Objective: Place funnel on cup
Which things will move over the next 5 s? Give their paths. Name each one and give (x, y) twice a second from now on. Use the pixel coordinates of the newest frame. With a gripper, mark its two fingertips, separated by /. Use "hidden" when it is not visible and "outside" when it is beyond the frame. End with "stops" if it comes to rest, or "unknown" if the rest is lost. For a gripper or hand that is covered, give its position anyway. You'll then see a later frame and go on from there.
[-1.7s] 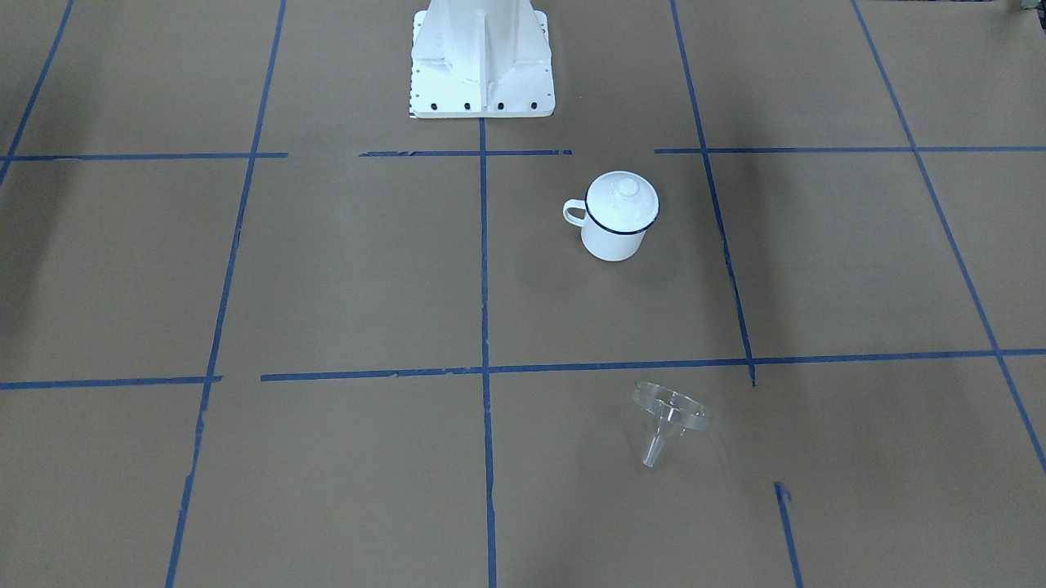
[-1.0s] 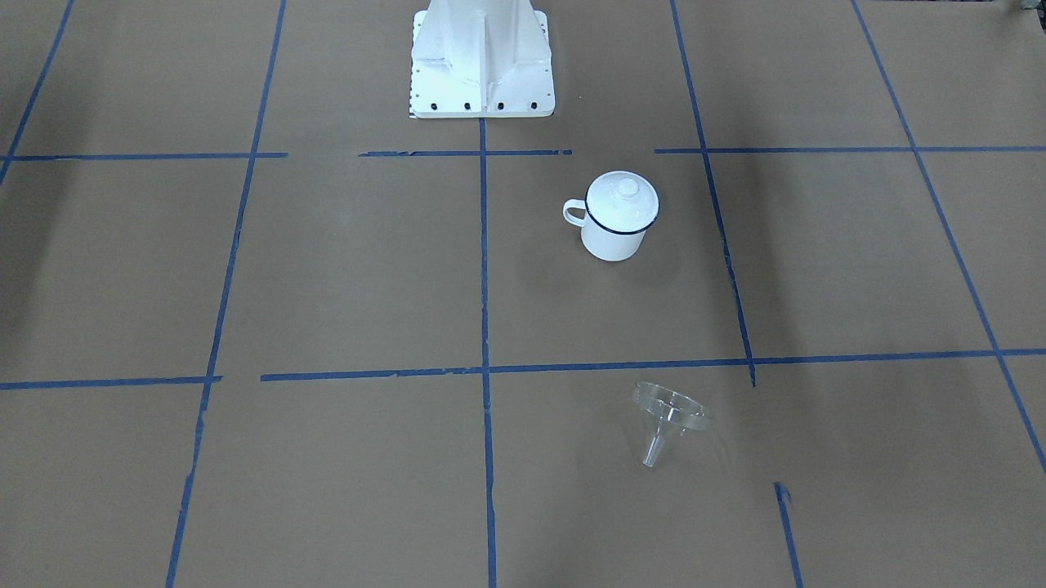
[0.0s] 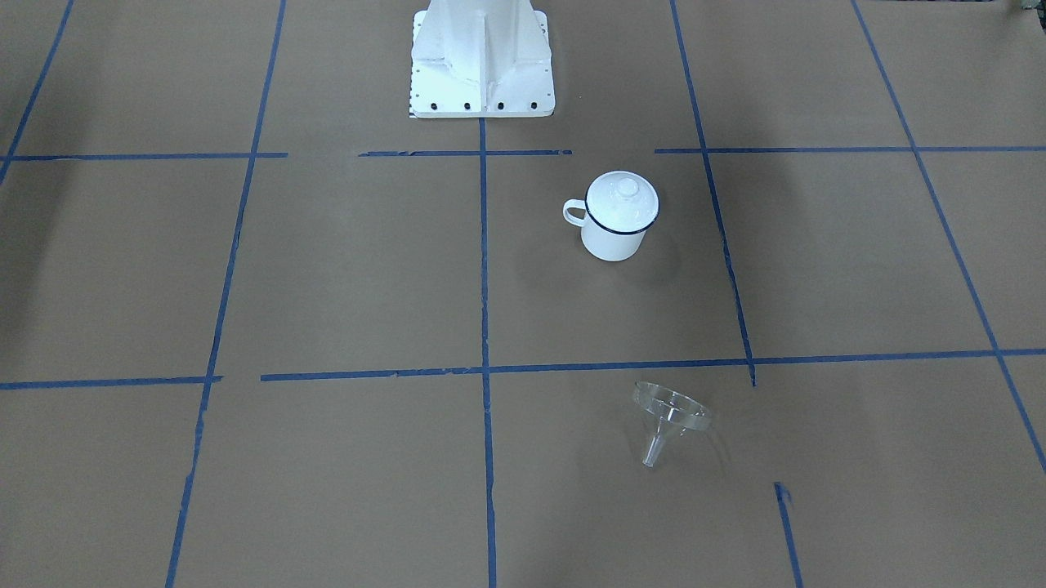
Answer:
white round lid: (623, 199) (623, 199) (623, 199) (623, 199) (623, 199) (623, 199) (621, 200) (619, 201) (613, 202) (610, 199) (647, 194)
robot's left gripper: outside (929, 183)/(878, 187) (746, 174)/(695, 191) (665, 179)/(617, 201) (647, 180)/(607, 199) (644, 182)/(609, 198) (642, 186)/(612, 201) (633, 188)/(615, 197) (628, 190)/(609, 198) (625, 188)/(607, 196) (666, 171)/(647, 179)

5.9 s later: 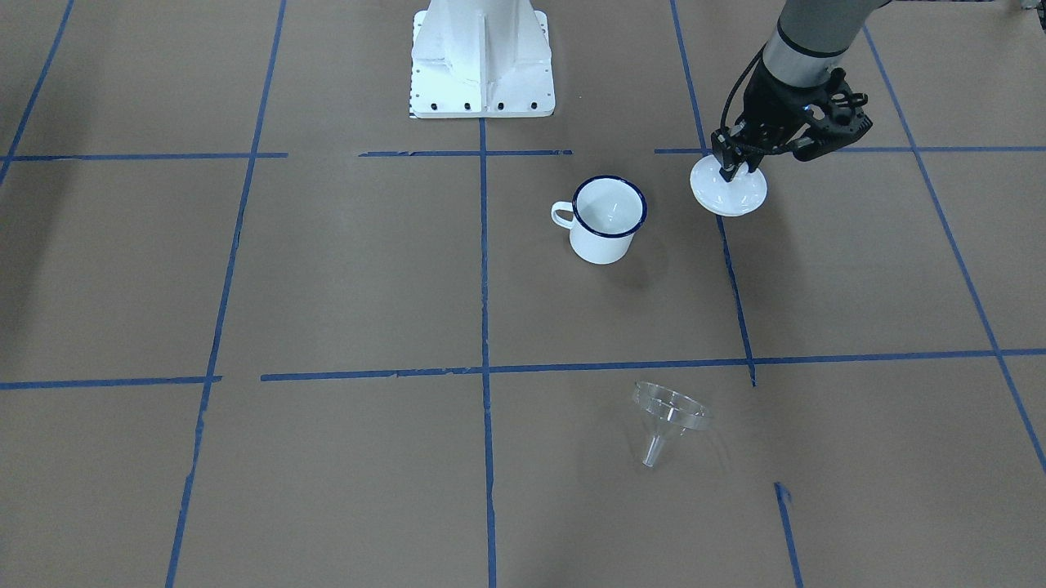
white round lid: (727, 185) (710, 206) (691, 201) (675, 195) stops
robot's left gripper: (744, 169)/(724, 177) (726, 198)/(708, 206) (697, 189)/(680, 197) (688, 186)/(671, 193) (694, 186)/(663, 198) (749, 192)/(705, 213) (739, 244)/(702, 275) (714, 314)/(696, 348) (705, 346)/(698, 380) (694, 362)/(698, 394) (695, 371)/(689, 395)

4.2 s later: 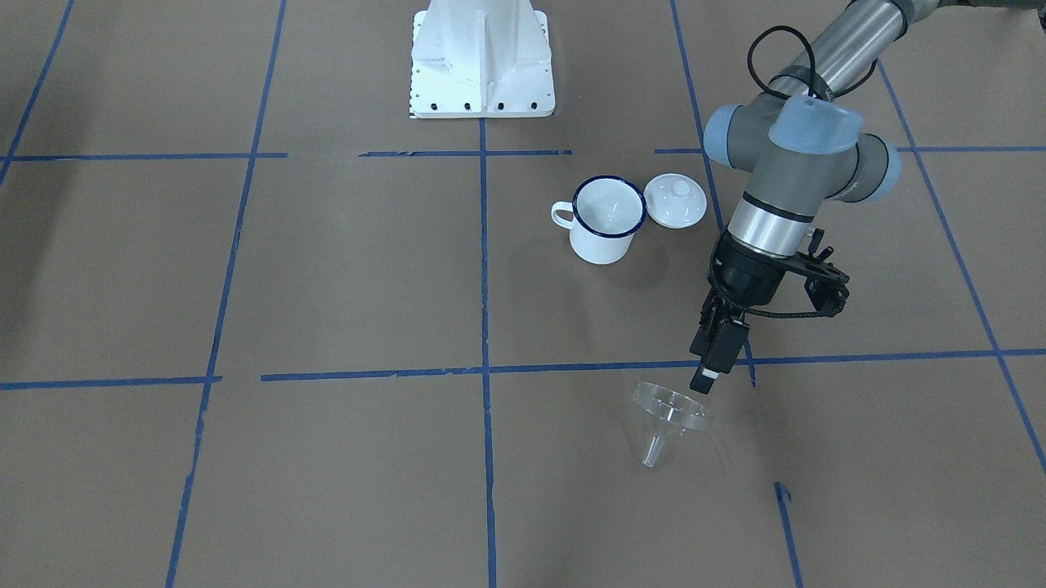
clear plastic funnel: (667, 418) (667, 418) (667, 418) (667, 418) (667, 418) (669, 419) (673, 420) (677, 421) (674, 356) (671, 291) (656, 241)
robot's left gripper: (697, 356)/(698, 389) (695, 365)/(696, 395) (694, 375)/(688, 398) (684, 399)/(682, 423) (684, 413)/(683, 432) (684, 419)/(684, 433) (683, 422)/(683, 431) (683, 426)/(683, 428) (689, 415)/(689, 416) (670, 309)/(669, 311) (643, 240)/(642, 242)

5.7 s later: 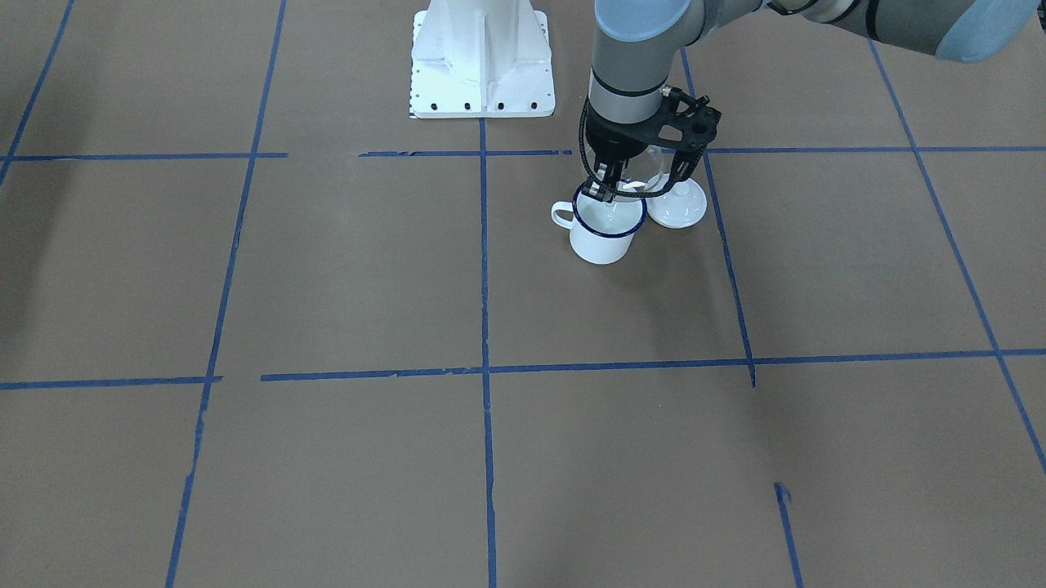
clear plastic funnel: (629, 175) (620, 182) (614, 188) (612, 192) stops
robot's left gripper: (606, 197)/(605, 199) (599, 199)/(597, 201) (595, 204)/(593, 206) (592, 209)/(590, 211) (592, 212)/(590, 214) (593, 216)/(591, 218) (591, 218)/(589, 220) (597, 218)/(589, 226) (644, 210)/(599, 245) (773, 225)/(712, 249) (955, 229)/(884, 236)

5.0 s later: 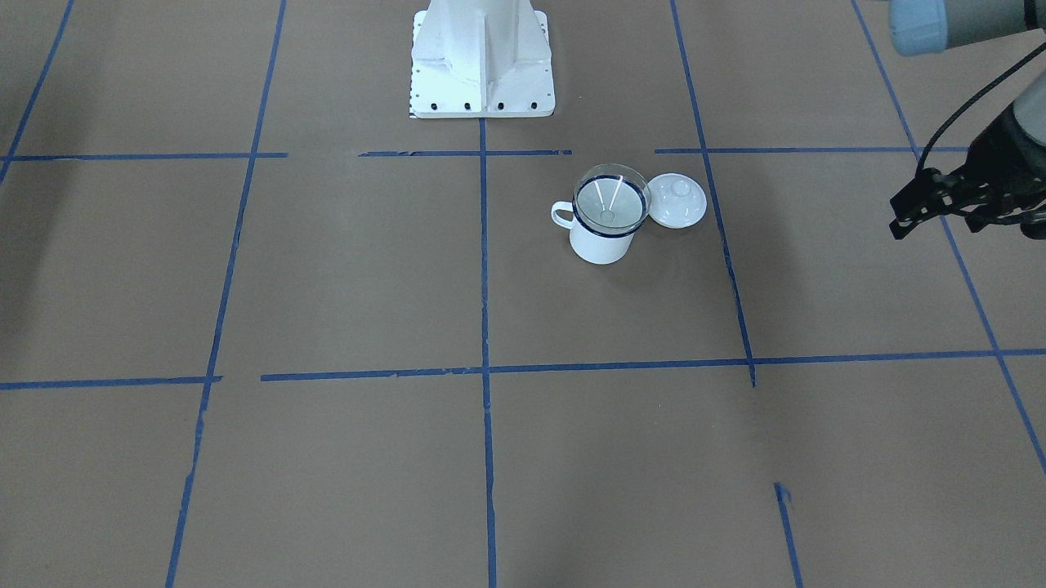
robot's left gripper: (964, 228)/(894, 235) outside/(1033, 223) outside outside outside outside outside outside outside outside outside

